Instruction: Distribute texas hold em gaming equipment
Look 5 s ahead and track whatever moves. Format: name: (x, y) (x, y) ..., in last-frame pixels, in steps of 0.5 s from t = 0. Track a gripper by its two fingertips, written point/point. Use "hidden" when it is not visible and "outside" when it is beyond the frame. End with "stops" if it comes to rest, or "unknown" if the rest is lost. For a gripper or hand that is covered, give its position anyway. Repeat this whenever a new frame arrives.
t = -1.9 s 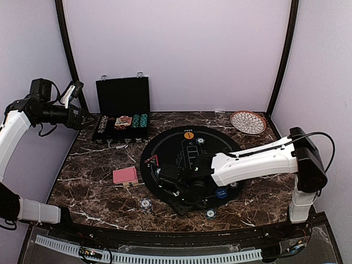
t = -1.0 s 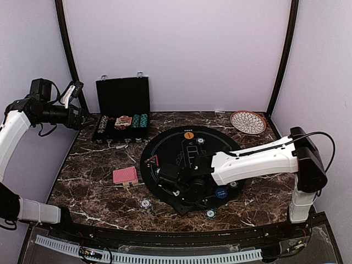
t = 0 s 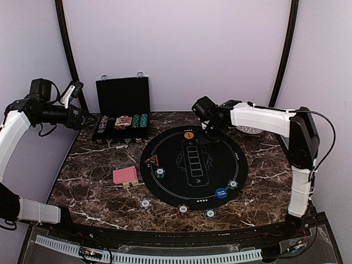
robot's right gripper: (201, 144)/(210, 142) (206, 143)/(214, 142) (206, 144)/(214, 143) (204, 142)/(215, 140) (180, 167)/(193, 160) (168, 211)/(185, 197) (173, 214)/(187, 201) (176, 213)/(187, 203) (178, 212)/(186, 205) (173, 203)/(181, 196) (168, 182)/(176, 176)

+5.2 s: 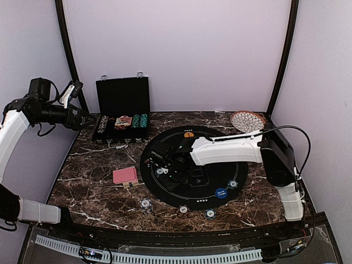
robot's right gripper: (168, 187)/(175, 182) (165, 189)/(173, 184) (163, 190)/(174, 183) (168, 196)/(184, 185) (173, 213)/(188, 200) (174, 214)/(187, 203) (175, 213)/(185, 205) (176, 214)/(186, 206) (178, 212)/(185, 206) (187, 198)/(195, 193) (205, 201)/(213, 196)

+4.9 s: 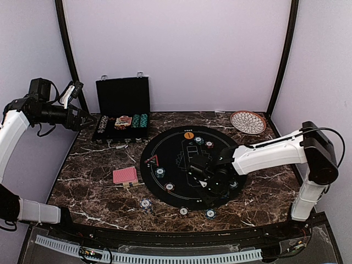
robot's right gripper: (204, 201)/(212, 197) (204, 199)/(211, 195) (202, 199)/(210, 194) (197, 196)/(210, 188) (149, 185)/(168, 172) (137, 206)/(153, 191) (138, 208)/(151, 194) (140, 208)/(151, 197) (142, 207)/(149, 200) (143, 208)/(150, 200) (140, 208)/(149, 198)

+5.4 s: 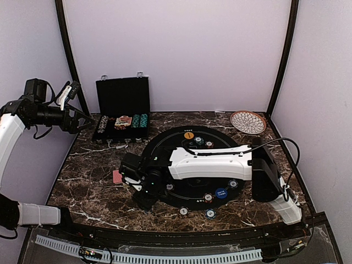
blue and white poker chips: hidden hidden hidden hidden hidden (219, 141) (219, 144) (220, 148) (220, 148) (220, 148) hidden
robot's right gripper: (141, 209)/(150, 199) (142, 207)/(149, 200) (143, 205)/(149, 198) (139, 193)/(146, 186) (182, 152)/(190, 149) (210, 138)/(217, 136) (215, 146)/(222, 144) (216, 148)/(223, 146) (213, 145)/(224, 143) (161, 169)/(177, 159) (140, 208)/(156, 192)

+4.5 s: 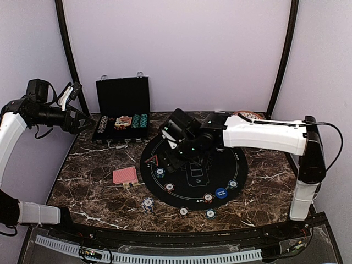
robot's right gripper: (164, 165)/(180, 155) (140, 207)/(156, 192) (138, 210)/(152, 195) (142, 212)/(153, 200) (142, 211)/(150, 202) (143, 211)/(151, 201) (144, 210)/(150, 202) (140, 205)/(146, 197) (155, 185)/(162, 178) (173, 172)/(180, 167) (171, 176)/(178, 171)

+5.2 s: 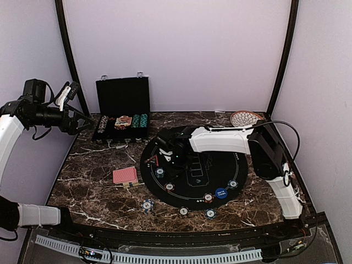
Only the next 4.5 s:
robot's right gripper: (170, 176)/(179, 170) (162, 173)/(173, 164) (137, 204)/(153, 188) (140, 212)/(154, 195) (141, 210)/(152, 197) (143, 212)/(153, 199) (144, 210)/(151, 201) (142, 208)/(148, 200) (147, 204)/(153, 197) (194, 188)/(202, 182)

